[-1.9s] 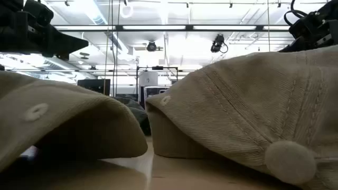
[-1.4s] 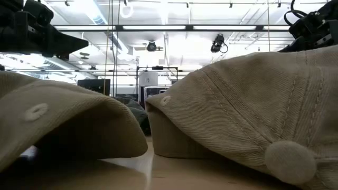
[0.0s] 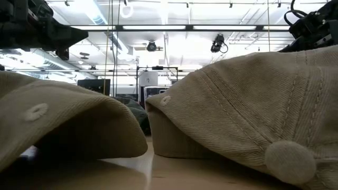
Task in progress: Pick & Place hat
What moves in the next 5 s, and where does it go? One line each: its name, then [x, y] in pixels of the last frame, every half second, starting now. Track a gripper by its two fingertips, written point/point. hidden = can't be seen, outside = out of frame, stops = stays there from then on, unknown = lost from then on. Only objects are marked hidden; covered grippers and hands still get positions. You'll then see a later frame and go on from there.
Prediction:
dark green cap: [111, 118] [111, 118] [111, 118] [111, 118] [111, 118] [111, 118] [111, 118] [111, 119] [109, 102] [94, 67] [80, 71]
robot's left gripper: [87, 35]/[87, 35] [86, 19]/[86, 19] [101, 15]/[101, 14] [118, 26]/[115, 19] [130, 58]/[129, 51] [128, 87]/[126, 82] [114, 97]/[112, 95] [109, 109]/[107, 108] [115, 100]/[115, 100] [105, 60]/[105, 60] [91, 66]/[91, 66]
robot's right gripper: [263, 60]/[262, 61] [260, 30]/[260, 31] [255, 4]/[254, 5] [230, 14]/[228, 18] [212, 34]/[208, 38] [208, 47]/[204, 50] [208, 48]/[205, 51] [209, 49]/[206, 52] [210, 51]/[207, 54] stops

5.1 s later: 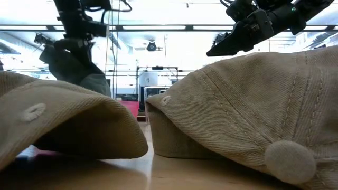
dark green cap: [78, 73] [80, 72] [88, 72] [94, 74] [93, 82] [92, 91] [98, 101] [99, 103] [99, 105] hidden hidden
pink fabric bin: [103, 114] [99, 114] [98, 114] [98, 115] [104, 114] [110, 114] [114, 113] stops
robot's left gripper: [91, 69]/[91, 69] [95, 71]/[94, 71] [100, 70]/[100, 70] [103, 67]/[102, 68] [107, 73]/[106, 73] [114, 92]/[112, 93] [118, 98]/[116, 99] [112, 83]/[112, 84] [103, 103]/[103, 103] [105, 105]/[105, 105] [115, 66]/[115, 66]
robot's right gripper: [210, 52]/[207, 55] [210, 52]/[207, 55] [211, 52]/[207, 55] [211, 52]/[207, 55] [211, 53]/[207, 56] [214, 58]/[210, 60] [215, 59]/[211, 62] [215, 58]/[211, 62] [214, 58]/[211, 62] [213, 57]/[210, 60] [222, 49]/[218, 53]

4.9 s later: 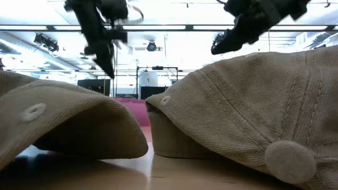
dark green cap: hidden hidden hidden hidden hidden hidden [230, 69] [218, 58] [213, 59] [209, 60] [204, 64]
robot's left gripper: [114, 76]/[114, 76] [123, 47]/[123, 46] [125, 46]/[124, 46] [125, 47]/[124, 46] [124, 48]/[123, 47] [125, 48]/[125, 45] [155, 22]/[156, 16] [189, 39]/[192, 33] [194, 49]/[197, 43] [194, 47]/[199, 37] [186, 61]/[192, 57]
robot's right gripper: [217, 48]/[213, 52] [246, 77]/[248, 76] [252, 101]/[256, 97] [257, 103]/[263, 98] [265, 117]/[270, 114] [262, 101]/[263, 101] [232, 74]/[232, 74] [211, 62]/[211, 62] [208, 60]/[208, 60] [204, 58]/[204, 58] [197, 56]/[197, 56]

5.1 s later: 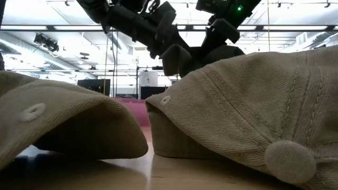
dark green cap: [203, 64] [178, 78] [143, 55] [98, 70] [105, 77] [112, 84] [107, 86] [109, 93] stops
robot's left gripper: [186, 62]/[191, 58] [185, 68]/[185, 68] [143, 39]/[143, 39] [113, 58]/[113, 58] [121, 76]/[121, 77] [124, 75]/[123, 76] [126, 84]/[125, 84] [126, 102]/[122, 102] [126, 73]/[123, 71] [123, 54]/[120, 50] [123, 55]/[121, 52]
robot's right gripper: [197, 56]/[197, 56] [196, 54]/[196, 53] [203, 57]/[203, 56] [200, 56]/[201, 55] [201, 57]/[202, 56] [201, 57]/[202, 56] [200, 56]/[201, 56] [200, 56]/[201, 56] [201, 57]/[202, 56] [258, 71]/[258, 73] outside

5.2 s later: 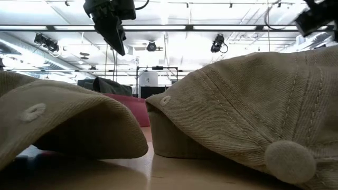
dark green cap: hidden hidden hidden hidden hidden hidden hidden hidden hidden [249, 68] [224, 85]
robot's left gripper: [124, 55]/[121, 51] [128, 53]/[126, 50] [128, 53]/[126, 50] [138, 45]/[137, 41] [139, 41]/[138, 35] [135, 41]/[133, 36] [135, 41]/[133, 36] [135, 42]/[133, 36] [150, 31]/[148, 25] [185, 30]/[184, 24] [204, 55]/[207, 43]
robot's right gripper: outside outside outside [318, 84]/[318, 84] [292, 84]/[292, 84] [304, 108]/[303, 108] [292, 107]/[285, 102] [286, 120]/[280, 112] [267, 90]/[266, 89] [227, 62]/[226, 62] [212, 78]/[212, 78]

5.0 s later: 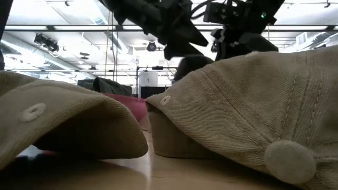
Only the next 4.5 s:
dark green cap: [109, 92] [109, 92] [108, 92] [104, 92] [101, 92] [102, 94] stops
dark green cap: [224, 85] [217, 79] [206, 72] [181, 59] [118, 24] [91, 68] [93, 86] [92, 88] [91, 89] [89, 89]
pink fabric bin: [115, 111] [115, 111] [114, 111] [110, 111] stops
tan cap: [176, 116] [176, 116] [176, 115] [172, 113] stops
robot's left gripper: [204, 55]/[207, 43] [200, 74]/[205, 67] [196, 78]/[197, 76] [183, 66]/[183, 66] [119, 20]/[118, 19] [109, 74]/[108, 74] [96, 96]/[96, 97] [107, 72]/[105, 72] [125, 55]/[124, 50] [112, 84]/[112, 84]
robot's right gripper: [212, 78]/[212, 78] [206, 72]/[205, 72] [206, 65]/[206, 64] [215, 68]/[213, 64] [219, 73]/[217, 67] [214, 73]/[213, 68] [212, 73]/[211, 68] stops

